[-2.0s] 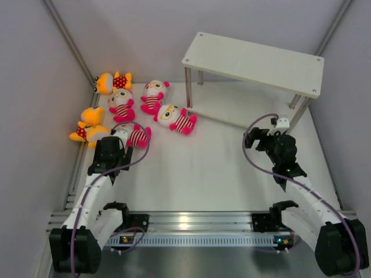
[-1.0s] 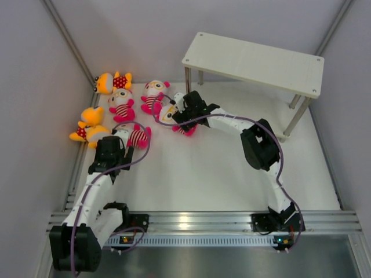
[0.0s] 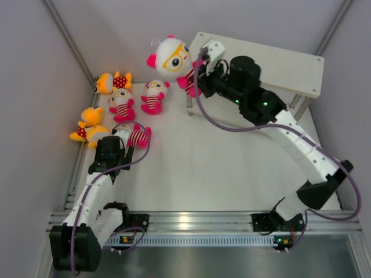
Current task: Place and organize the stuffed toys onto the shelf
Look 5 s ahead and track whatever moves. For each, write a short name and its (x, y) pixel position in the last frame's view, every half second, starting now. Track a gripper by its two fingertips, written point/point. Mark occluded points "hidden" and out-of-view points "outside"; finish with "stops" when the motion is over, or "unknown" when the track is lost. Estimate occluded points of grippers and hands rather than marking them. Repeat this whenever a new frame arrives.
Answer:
pink striped panda plush: (177, 64) (302, 27) (303, 52) (300, 58) stops
pink striped panda plush: (131, 136) (131, 136) (131, 136) (131, 136) (131, 136) (131, 136) (130, 136) (134, 139) (149, 148) (154, 155) (155, 153)
robot's left gripper: (103, 158)/(123, 161) (103, 158)/(123, 161) (102, 158)/(123, 161) (103, 158)/(123, 161) (110, 140)/(131, 147) (135, 136)/(149, 147) (137, 139)/(145, 145) (142, 146)/(142, 146) (147, 152)/(147, 152) (149, 158)/(149, 158) (148, 157)/(148, 159)
robot's right gripper: (192, 78)/(193, 78) (299, 44)/(300, 44) (298, 63)/(304, 65) (292, 58)/(312, 66) (280, 54)/(304, 55) (238, 96)/(256, 84) (231, 103)/(247, 90) (225, 109)/(239, 94) (181, 142)/(181, 121) (160, 158)/(159, 145) (159, 157)/(159, 156)

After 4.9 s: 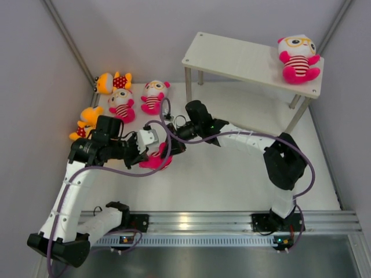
pink striped panda plush: (155, 155) (180, 112) (244, 27) (254, 47) (257, 50) stops
pink striped panda plush: (121, 105) (121, 105) (121, 105) (121, 105) (121, 105) (121, 105) (121, 105) (121, 105) (123, 106) (139, 127) (139, 143)
robot's left gripper: (148, 158)/(148, 158) (97, 129)/(119, 143) (91, 138)/(115, 151) (96, 140)/(119, 154) (98, 141)/(120, 155) (114, 131)/(133, 144) (110, 115)/(124, 124) (117, 122)/(126, 128) (123, 122)/(124, 122) (128, 142)/(129, 143) (132, 157)/(133, 157)
robot's right gripper: (160, 157)/(160, 156) (163, 103)/(163, 101) (242, 36)/(243, 34) (255, 54)/(255, 53) (254, 66)/(265, 49) (260, 49)/(284, 20) (226, 89)/(238, 57) (223, 93)/(235, 62) (219, 96)/(229, 66) (173, 136)/(173, 111) (142, 149)/(142, 136)

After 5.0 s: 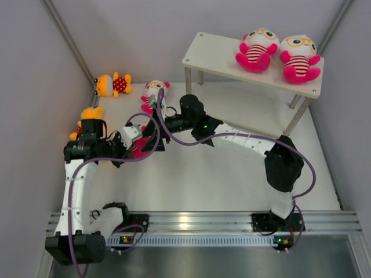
pink striped panda plush: (257, 50) (257, 50) (257, 50) (257, 50) (257, 50) (258, 50) (267, 51) (270, 51) stops
pink striped panda plush: (139, 144) (141, 148) (149, 153) (166, 119) (198, 44) (225, 42) (233, 45) (236, 45) stops
robot's left gripper: (132, 157)/(133, 157) (133, 159)/(133, 159) (130, 156)/(132, 159) (110, 146)/(129, 157) (103, 142)/(125, 151) (104, 142)/(126, 151) (105, 142)/(126, 151) (105, 142)/(126, 151) (110, 139)/(130, 148) (132, 107)/(142, 114) (140, 101)/(148, 109)
robot's right gripper: (141, 149)/(140, 137) (136, 149)/(137, 137) (138, 146)/(138, 145) (158, 111)/(158, 111) (198, 36)/(198, 35) (222, 48)/(222, 47) (235, 47)/(236, 47) (237, 54)/(242, 49) (234, 54)/(250, 37) (249, 55)/(272, 26) (244, 69)/(263, 43)

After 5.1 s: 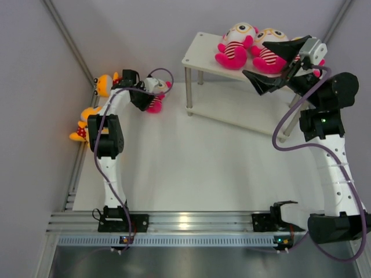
pink striped panda plush: (156, 96) (156, 97) (157, 40) (204, 37) (197, 28) (208, 31) (210, 35) stops
robot's left gripper: (141, 102)/(148, 109) (146, 107)/(146, 107) (135, 54)/(135, 54) (179, 41)/(180, 41) (180, 42)/(180, 42) (188, 41)/(188, 41) (186, 40)/(199, 49) (160, 36)/(182, 51) (93, 112)/(115, 119) (88, 137)/(108, 140) (93, 143)/(100, 143)
robot's right gripper: (244, 69)/(263, 43) (242, 71)/(261, 45) (245, 80)/(265, 53) (248, 86)/(270, 60) (250, 88)/(272, 63) (248, 89)/(269, 64) (248, 89)/(269, 65) (248, 91)/(269, 68) (216, 102)/(232, 86) (193, 136)/(204, 117) (186, 130)/(196, 112)

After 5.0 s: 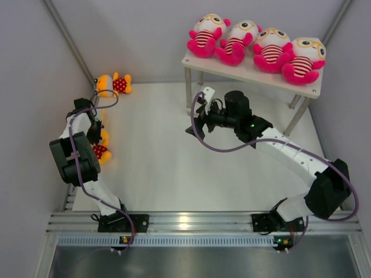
orange polka-dot plush: (98, 145) (108, 126) (114, 117) (119, 120) (181, 149) (204, 117) (210, 101) (214, 99) stops
robot's left gripper: (95, 144)/(97, 144) (104, 123)/(104, 123) (111, 115)/(111, 115) (110, 119)/(117, 118) (99, 124)/(118, 124) (96, 124)/(116, 125) (96, 125)/(115, 125) (96, 125)/(115, 125) (90, 128)/(110, 129) (73, 144)/(91, 148) (80, 140)/(84, 141)
robot's right gripper: (186, 130)/(196, 112) (162, 131)/(172, 114) (121, 130)/(132, 123) (123, 134)/(124, 134) (187, 159)/(188, 159) (205, 125)/(205, 125) (211, 109)/(211, 109) (213, 104)/(217, 110) (222, 110)/(230, 117) (224, 119)/(236, 124) (227, 116)/(240, 119)

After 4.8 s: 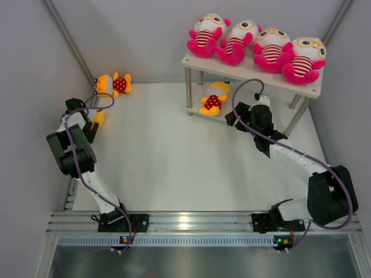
orange polka-dot plush: (92, 126) (103, 120) (159, 142) (176, 150) (176, 149) (184, 144) (187, 139) (185, 140) (183, 140) (182, 139) (173, 127)
robot's left gripper: (71, 139)/(88, 144) (86, 139)/(87, 139) (146, 153)/(146, 154) (157, 160)/(158, 160) (157, 159)/(157, 159) (156, 150)/(164, 161) (166, 126)/(173, 146) (177, 127)/(182, 144) (177, 130)/(181, 148) (183, 139)/(183, 139) (168, 120)/(169, 120)
robot's right gripper: (226, 116)/(239, 120) (228, 114)/(241, 117) (199, 131)/(211, 128) (186, 145)/(197, 137) (181, 151)/(190, 143) (191, 144)/(192, 143) (202, 139)/(202, 138) (195, 136)/(195, 135) (193, 135)/(193, 134) (191, 135)/(191, 133) (193, 128)/(207, 109)

